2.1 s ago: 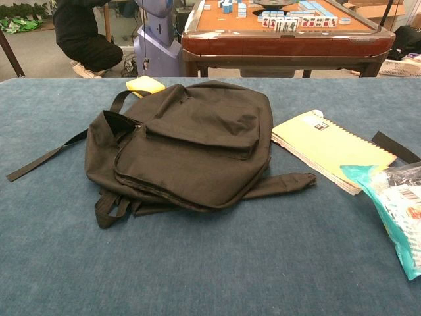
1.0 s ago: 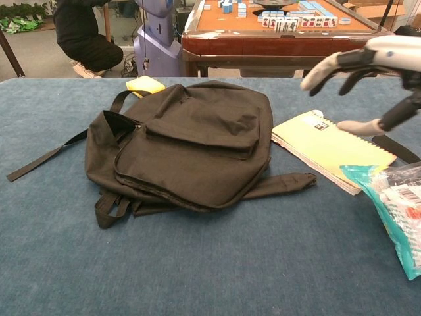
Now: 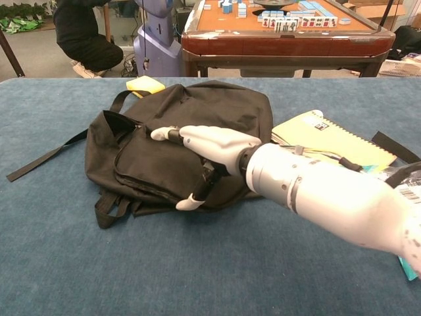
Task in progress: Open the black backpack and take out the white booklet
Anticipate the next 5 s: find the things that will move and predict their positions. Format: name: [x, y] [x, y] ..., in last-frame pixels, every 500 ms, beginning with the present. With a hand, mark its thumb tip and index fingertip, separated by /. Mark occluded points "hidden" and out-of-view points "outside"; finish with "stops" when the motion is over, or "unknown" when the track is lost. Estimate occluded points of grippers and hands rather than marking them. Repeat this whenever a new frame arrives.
black backpack: [183, 148] [183, 144] [182, 141] [178, 155] [167, 176] [195, 170] stops
white booklet with yellow spine: hidden hidden [184, 136] [181, 147] [174, 171] [185, 174] [190, 176] stops
left hand: outside outside outside outside outside outside [17, 132]/[49, 70] [96, 183]/[135, 129] [139, 222]/[181, 172] [164, 223]/[205, 170] [186, 224]/[227, 167]
right hand: [178, 207]/[153, 136] [185, 183]/[165, 127] [203, 144]/[184, 116] [213, 136]/[192, 130] [219, 130]/[193, 134] [295, 82]/[268, 81] [282, 78]/[260, 74] [276, 77]/[258, 71] [274, 75]/[258, 67] [277, 76]/[261, 68] [279, 80]/[262, 71]

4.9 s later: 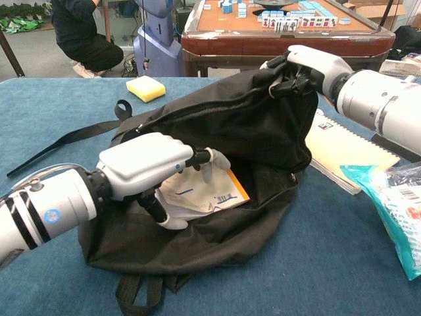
black backpack: [196, 171] [197, 173] [193, 171] [193, 171] [194, 165] [199, 150] [199, 147] [199, 145] [197, 145] [189, 144] [177, 159]
white booklet with yellow spine: [190, 176] [189, 173] [178, 158] [178, 157] [179, 149] [180, 146] [182, 140] [183, 128] [172, 117] [146, 99] [96, 67]
left hand: [185, 225]/[228, 167] [187, 222]/[224, 167] [160, 197]/[189, 147] [162, 199]/[190, 151] [163, 178]/[180, 151] [164, 177]/[180, 151] [166, 165]/[175, 148] [168, 147]/[167, 138] [160, 115]/[156, 106] [127, 63]/[122, 51] [87, 18]/[82, 7]
right hand: [279, 78]/[262, 70] [282, 86]/[263, 76] [273, 88]/[255, 78] [272, 90]/[254, 80] [275, 83]/[259, 72] [276, 55]/[271, 45] [276, 54]/[271, 45] [277, 54]/[272, 46] [278, 57]/[273, 49] [279, 66]/[275, 57] [273, 86]/[270, 75]

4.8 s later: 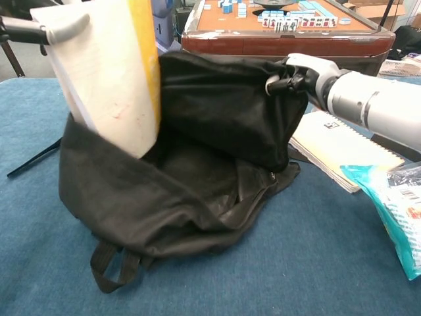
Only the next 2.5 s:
black backpack: [180, 155] [172, 165] [166, 178] [172, 176] stops
white booklet with yellow spine: [107, 71] [80, 61] [3, 23] [91, 86] [122, 138] [122, 138]
left hand: [87, 18]/[82, 7] outside outside [111, 43]/[107, 37] [104, 39]/[91, 75] outside
right hand: [275, 77]/[271, 67] [271, 99]/[268, 88] [249, 144]/[227, 118] [313, 107]/[296, 39] [381, 80]/[366, 22] outside

